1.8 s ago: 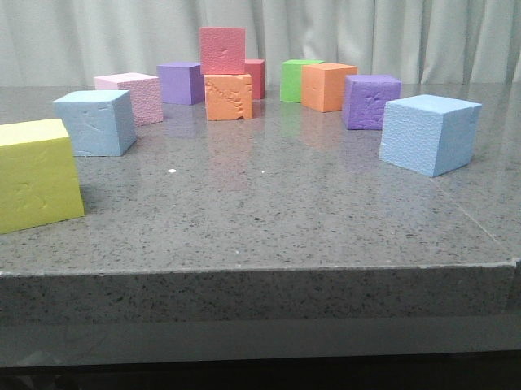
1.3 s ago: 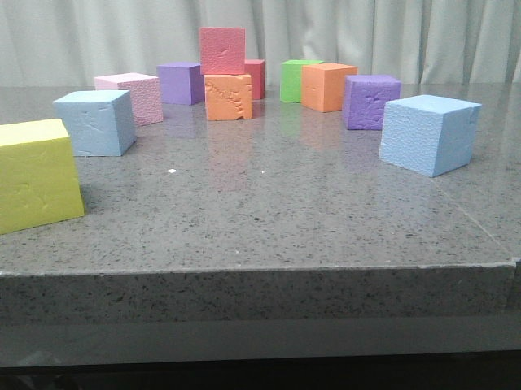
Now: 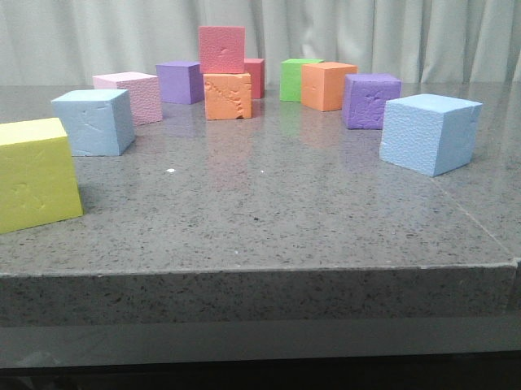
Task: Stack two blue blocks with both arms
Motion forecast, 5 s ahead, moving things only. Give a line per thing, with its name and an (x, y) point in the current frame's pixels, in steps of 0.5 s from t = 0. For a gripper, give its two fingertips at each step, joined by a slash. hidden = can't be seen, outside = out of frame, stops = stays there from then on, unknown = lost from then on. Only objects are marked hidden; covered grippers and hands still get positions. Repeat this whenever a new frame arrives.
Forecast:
light blue foam block: (431, 134) (431, 134) (431, 134) (431, 134) (431, 134) (431, 134) (431, 134) (431, 132) (400, 123) (274, 119) (248, 145)
robot's right gripper: outside outside outside outside outside (414, 29)/(456, 41) (397, 51)/(438, 60) (392, 88)/(431, 97) (388, 65)/(418, 75) (236, 62)/(269, 71) (210, 98)/(247, 104)

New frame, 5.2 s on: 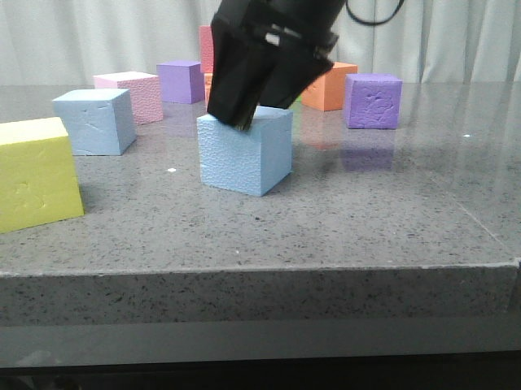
light blue foam block: (95, 123) (95, 123) (95, 123) (95, 123) (95, 123) (95, 123) (95, 123) (95, 123) (97, 120) (118, 95) (163, 42)
robot's left gripper: outside outside outside outside outside outside outside (88, 53)/(140, 54) (92, 75)/(136, 76) (93, 35)/(129, 34) outside
robot's right gripper: (208, 88)/(252, 94) outside outside outside outside outside stops

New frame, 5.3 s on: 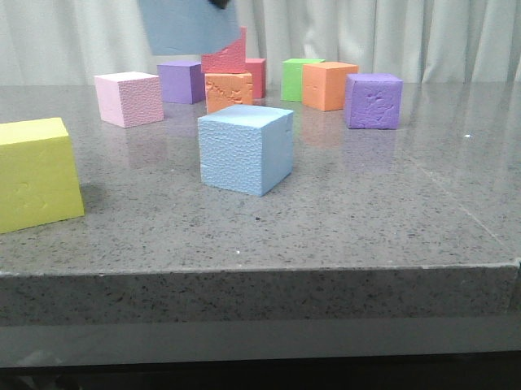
light blue foam block: (188, 14) (205, 35) (222, 55) (234, 77) (238, 82) stops
robot's left gripper: outside outside outside (230, 19)/(270, 13) (225, 19)/(279, 11) outside outside outside outside outside outside

